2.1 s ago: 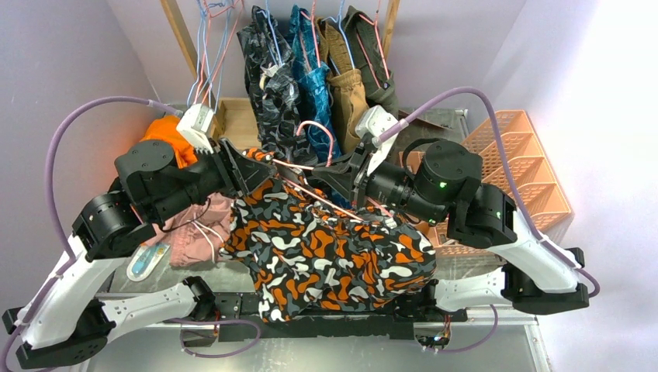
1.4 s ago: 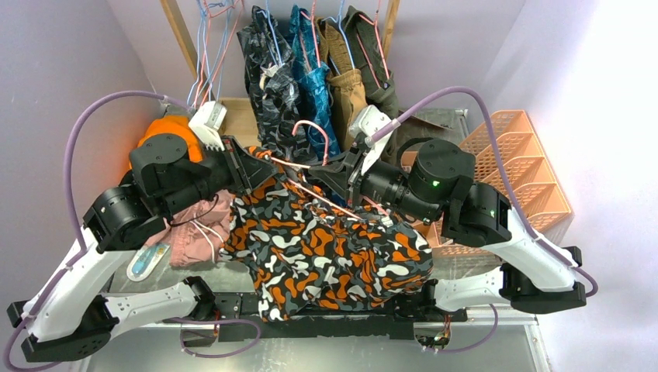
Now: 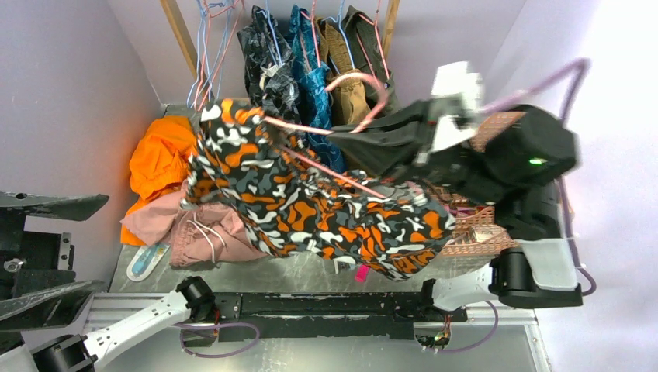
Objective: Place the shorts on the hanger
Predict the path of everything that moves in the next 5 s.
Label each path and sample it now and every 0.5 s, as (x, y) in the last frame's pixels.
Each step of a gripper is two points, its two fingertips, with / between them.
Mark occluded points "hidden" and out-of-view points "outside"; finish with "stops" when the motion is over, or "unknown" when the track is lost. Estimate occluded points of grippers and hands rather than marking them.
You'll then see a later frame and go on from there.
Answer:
orange camouflage shorts: (314, 200) (321, 212) (334, 241) (347, 253) (347, 255) (347, 256) (346, 259) (344, 261) (342, 262) (338, 258) (327, 238)
pink wire hanger: (336, 145) (332, 152) (320, 181) (340, 197) (338, 199) (335, 200) (333, 202) (330, 205) (328, 207) (327, 198) (321, 165)
robot's left gripper: (105, 194)/(101, 271) (144, 177)/(146, 244) (198, 143)/(211, 204) (280, 150)/(279, 209) (321, 175)/(313, 213) (327, 184)/(322, 208) (319, 201)/(319, 202) (315, 205)/(315, 206) (316, 209)/(316, 210) (317, 196)/(313, 215) (188, 135)/(210, 177)
robot's right gripper: (329, 132)/(329, 131) (337, 132)/(338, 131) (306, 171)/(307, 170) (326, 189)/(326, 188) (329, 199)/(329, 198) (325, 195)/(326, 194) (319, 193)/(320, 189) (330, 210)/(334, 191) (317, 203)/(318, 197) (313, 199)/(314, 198) (307, 139)/(308, 138)

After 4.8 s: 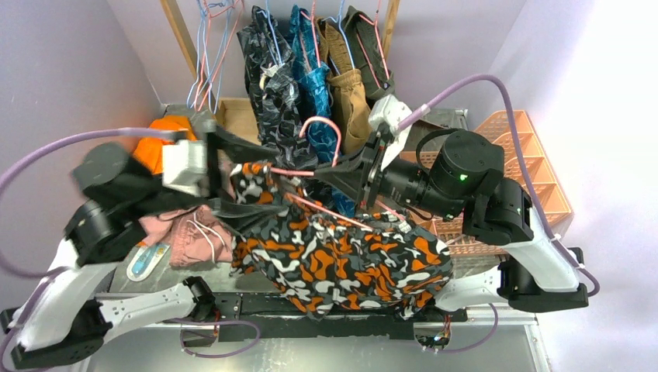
orange camouflage shorts: (334, 250) (317, 220) (302, 206) (292, 211) (286, 223) (282, 218) (282, 194) (279, 202) (277, 208) stops
pink wire hanger: (327, 183) (311, 139) (295, 121) (282, 127) (274, 134) (268, 127) (269, 105) (268, 113) stops
robot's left gripper: (278, 153)/(287, 203) (115, 129)/(132, 145) (164, 126)/(191, 128) (195, 127)/(220, 135) (234, 153)/(260, 168) (231, 161)/(256, 182) (246, 145)/(273, 163) (255, 133)/(282, 144) (236, 149)/(266, 160) (245, 162)/(272, 176) (241, 156)/(272, 170)
robot's right gripper: (316, 169)/(316, 168) (284, 108)/(285, 108) (293, 90)/(294, 90) (274, 101)/(275, 101) (273, 114)/(274, 114) (263, 87)/(264, 87) (270, 79)/(271, 79) (264, 90)/(265, 90) (263, 91)/(264, 91) (267, 88)/(268, 88) (274, 85)/(274, 85)

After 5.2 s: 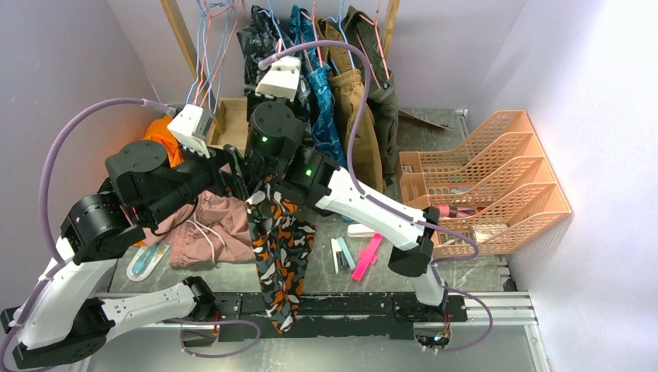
orange camouflage shorts: (276, 211) (276, 211) (276, 211) (276, 211) (276, 211) (274, 211) (268, 209) (258, 199) (232, 187) (204, 170) (200, 160)
pink wire hanger: (267, 114) (267, 114) (266, 114) (266, 114) (266, 114) (265, 114) (258, 111) (236, 98) (197, 85) (160, 65) (182, 48)
robot's left gripper: (237, 156)/(269, 169) (237, 156)/(268, 170) (231, 169)/(258, 192) (241, 176)/(265, 201) (244, 167)/(271, 189) (251, 173)/(259, 179) (245, 176)/(246, 176) (219, 168)/(220, 168) (186, 162)/(186, 162) (141, 146)/(141, 146) (167, 117)/(168, 117)
robot's right gripper: (272, 84)/(273, 84) (269, 85)/(270, 85) (268, 86)/(269, 86) (268, 86)/(268, 86) (267, 86)/(268, 86) (267, 86)/(268, 86) (265, 90)/(266, 91) (233, 100)/(267, 98) (269, 127)/(309, 117) (303, 156)/(341, 141) (315, 170)/(352, 155)

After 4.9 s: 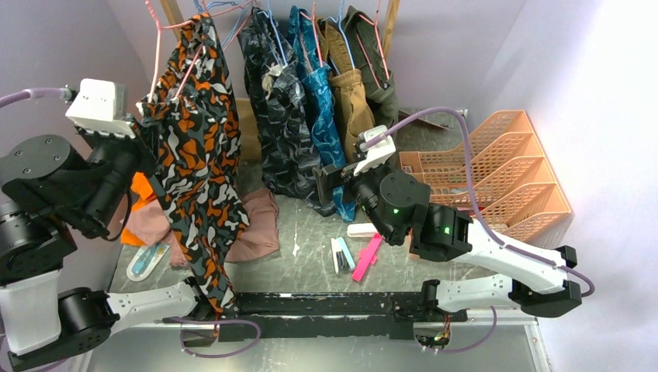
orange camouflage shorts: (195, 159) (218, 164) (227, 160) (233, 162) (236, 148) (233, 139) (231, 132) (232, 136) (231, 129) (230, 125) (227, 121)
pink wire hanger: (175, 44) (212, 63) (220, 56) (213, 54) (223, 42) (217, 32) (215, 25) (227, 36) (226, 30) (220, 22) (211, 14)
robot's left gripper: (159, 121)/(160, 121) (192, 134)/(193, 135) (215, 118)/(215, 118) (206, 111)/(206, 111) (209, 92)/(209, 92) (210, 79)/(211, 79) (205, 64)/(205, 64) (215, 79)/(215, 79) (205, 75)/(206, 75) (201, 69)/(201, 69) (202, 52)/(203, 52)
robot's right gripper: (314, 167)/(352, 152) (316, 178)/(351, 162) (326, 176)/(362, 161) (336, 178)/(372, 163) (339, 181)/(374, 166) (338, 183)/(373, 167) (340, 188)/(375, 171) (340, 189)/(374, 173) stops

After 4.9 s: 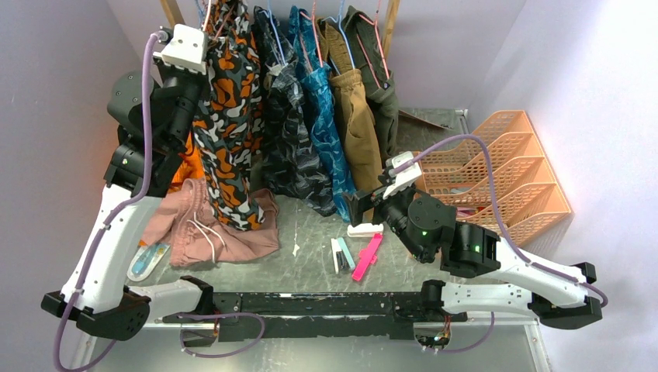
orange camouflage shorts: (227, 120) (226, 123) (230, 127) (229, 127) (228, 129) (232, 129) (235, 129) (235, 129) (235, 129) (234, 129) (246, 119)
pink wire hanger: (213, 13) (195, 16) (218, 25) (214, 26) (213, 34) (220, 39) (224, 41) (224, 42) (224, 42) (223, 42) (229, 40)
robot's left gripper: (202, 52)/(202, 52) (189, 62)/(189, 62) (203, 67)/(203, 67) (207, 60)/(207, 60) (204, 75)/(204, 75) (209, 78)/(210, 78) (200, 95)/(232, 103) (197, 145)/(232, 151) (217, 193)/(246, 193) (233, 193)/(249, 190) (237, 148)/(237, 148)
robot's right gripper: (344, 191)/(378, 175) (346, 192)/(380, 176) (345, 193)/(379, 176) (343, 193)/(377, 176) (345, 195)/(379, 178) (343, 197)/(377, 181) (340, 199)/(374, 182) (334, 202)/(367, 185) (330, 204)/(363, 187) stops

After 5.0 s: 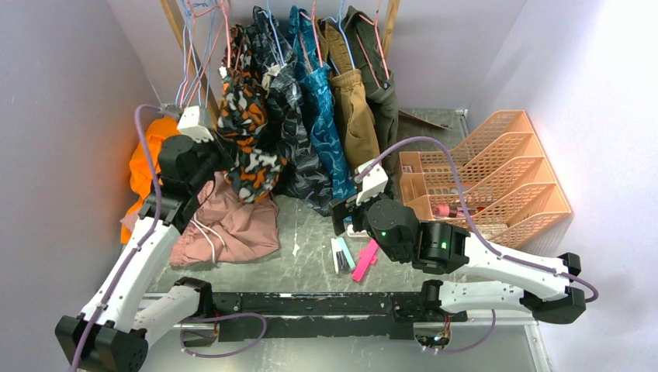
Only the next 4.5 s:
robot's left gripper: (237, 144)/(237, 144) (237, 181)/(259, 177) (215, 180)/(244, 179) (233, 197)/(256, 196) (268, 171)/(268, 171) (261, 191)/(281, 189) (236, 112)/(262, 118) (238, 50)/(265, 44) (233, 48)/(257, 40) (240, 41)/(255, 37)
robot's right gripper: (329, 204)/(361, 187) (326, 204)/(358, 187) (308, 197)/(340, 177) (272, 163)/(302, 145) (291, 170)/(321, 153) (300, 176)/(330, 159) (306, 178)/(337, 161) (316, 180)/(346, 163) (325, 183)/(356, 166) (330, 181)/(362, 165)

